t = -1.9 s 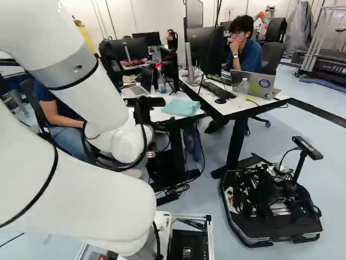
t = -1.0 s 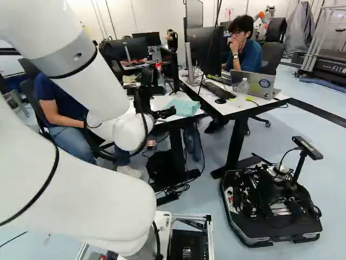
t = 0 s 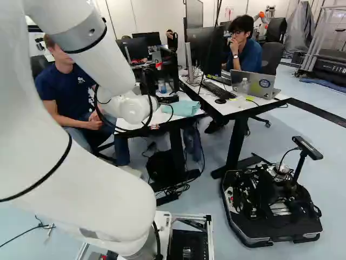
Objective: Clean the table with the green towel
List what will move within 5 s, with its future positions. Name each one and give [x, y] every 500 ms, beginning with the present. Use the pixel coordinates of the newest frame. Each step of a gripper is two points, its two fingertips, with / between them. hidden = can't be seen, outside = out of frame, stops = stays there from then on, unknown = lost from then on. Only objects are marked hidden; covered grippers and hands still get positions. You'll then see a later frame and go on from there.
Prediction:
robot's right gripper: [154, 98]/[177, 98] [159, 95]/[180, 96] [163, 95]/[184, 97] [166, 96]/[186, 99] [167, 97]/[186, 101] [169, 98]/[188, 103] [171, 97]/[189, 102] [172, 102]/[189, 107] [175, 106]/[186, 109] [180, 108]/[181, 108] [180, 106]/[181, 106]

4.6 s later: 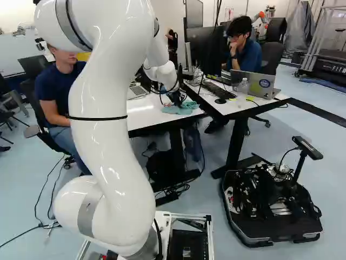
green towel: [180, 107] [180, 107] [179, 104] [176, 101] [171, 99] [165, 98] [159, 97] [153, 97] [146, 96] [140, 97] [138, 98]
robot's right gripper: [180, 108]/[181, 108] [180, 105]/[181, 105] [179, 100]/[180, 100] [174, 95]/[175, 95] [168, 93]/[169, 93] [162, 92]/[163, 92] [156, 92]/[156, 92] [149, 92]/[150, 92] [143, 91]/[144, 91] [137, 91]/[138, 91] [135, 93]/[136, 93]

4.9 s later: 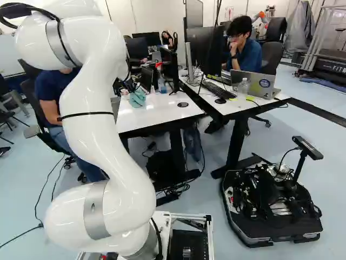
green towel: [137, 98] [139, 98] [140, 99] [140, 100] [140, 102] stops
robot's right gripper: [135, 92]/[136, 92] [139, 93]/[140, 93] [139, 93]/[140, 93] [140, 95]/[140, 95] [141, 100]/[142, 100] [143, 103]/[144, 103] [143, 103]/[144, 103] [143, 104]/[144, 104] [144, 105]/[144, 105] [146, 106]/[147, 106] [148, 104]/[149, 104]

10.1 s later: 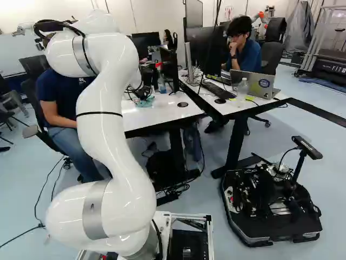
green towel: [144, 101] [142, 101] [140, 102] [139, 101] [136, 102] [132, 104] [130, 106] [131, 107] [136, 104] [141, 101] [147, 99]
robot's right gripper: [146, 102]/[147, 102] [143, 103]/[144, 103] [142, 99]/[143, 99] [139, 97]/[140, 97] [135, 95]/[136, 95] [132, 96]/[132, 96] [130, 100]/[131, 100] [130, 100]/[131, 100] [135, 98]/[136, 98] [140, 94]/[141, 94] [147, 93]/[148, 93]

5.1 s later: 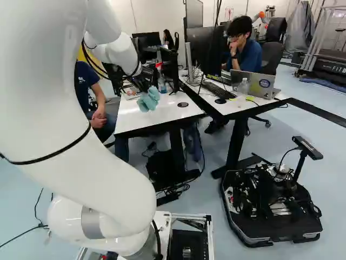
green towel: [149, 99] [156, 99] [163, 97] [169, 96] [175, 97] [182, 101] [188, 105] stops
robot's right gripper: [148, 93]/[149, 93] [155, 92]/[156, 92] [162, 91]/[163, 91] [169, 90]/[169, 90] [176, 88]/[177, 88] [183, 87]/[184, 87] [180, 85]/[191, 88] [176, 82]/[195, 88] [175, 83]/[194, 88] [175, 84]/[194, 89] [173, 87]/[193, 91]

